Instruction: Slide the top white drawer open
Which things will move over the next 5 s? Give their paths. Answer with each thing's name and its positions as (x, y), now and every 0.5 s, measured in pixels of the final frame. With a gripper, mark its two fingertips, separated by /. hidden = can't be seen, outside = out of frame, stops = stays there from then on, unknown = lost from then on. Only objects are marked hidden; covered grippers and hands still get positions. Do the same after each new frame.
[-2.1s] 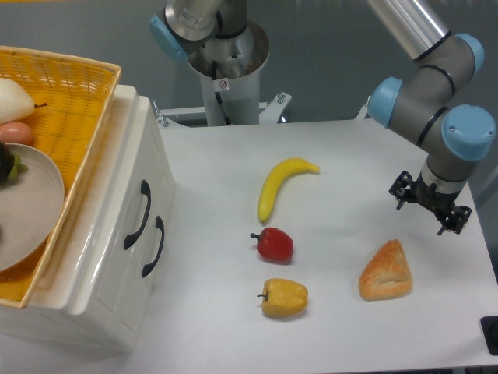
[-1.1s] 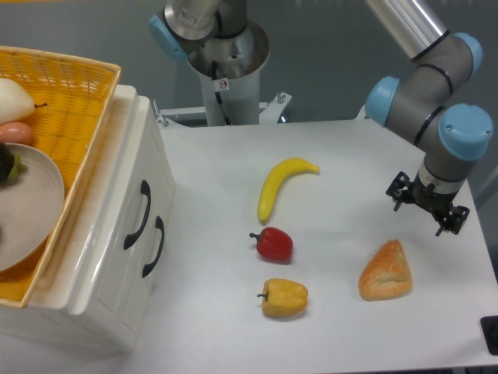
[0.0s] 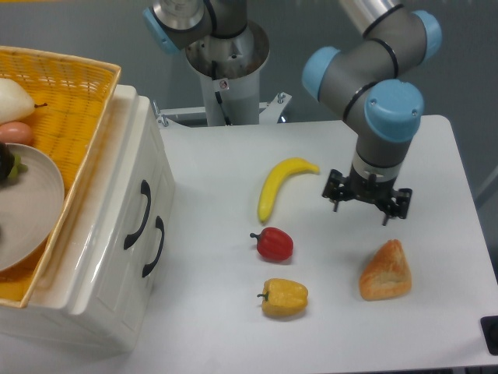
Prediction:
gripper: (380, 222)/(335, 210) (335, 211)/(290, 200) (296, 211)/(251, 199) (267, 215)/(221, 205) (235, 220)/(189, 208) (210, 229)/(163, 218) (195, 229)/(148, 216) (193, 229)/(146, 216) (188, 228)/(142, 215) stops

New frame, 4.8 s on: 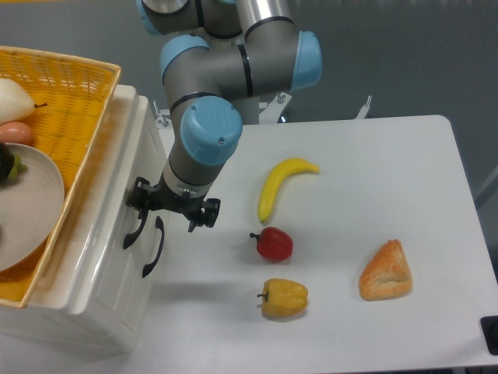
top white drawer: (73, 212) (75, 212) (79, 212) (82, 212) (86, 213) (93, 213) (104, 214) (117, 214) (135, 214) (147, 214) (156, 214)
gripper: (188, 226)/(142, 214) (181, 224)/(145, 214) (178, 224)/(148, 216) (171, 221)/(150, 215) (169, 220)/(154, 216) (171, 221)/(161, 218) (181, 222)/(172, 219) (194, 221)/(185, 219) (212, 221)/(203, 219) (222, 222)/(213, 220) (233, 221)/(224, 219)

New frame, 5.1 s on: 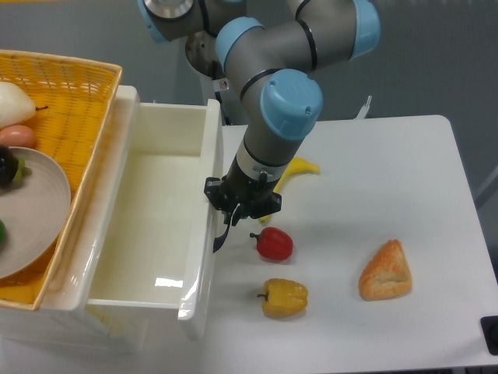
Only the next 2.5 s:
gripper: (235, 221)/(226, 219) (249, 222)/(220, 215) (263, 222)/(225, 214) (292, 220)/(245, 211) (338, 213)/(292, 202) (385, 218)/(342, 201)

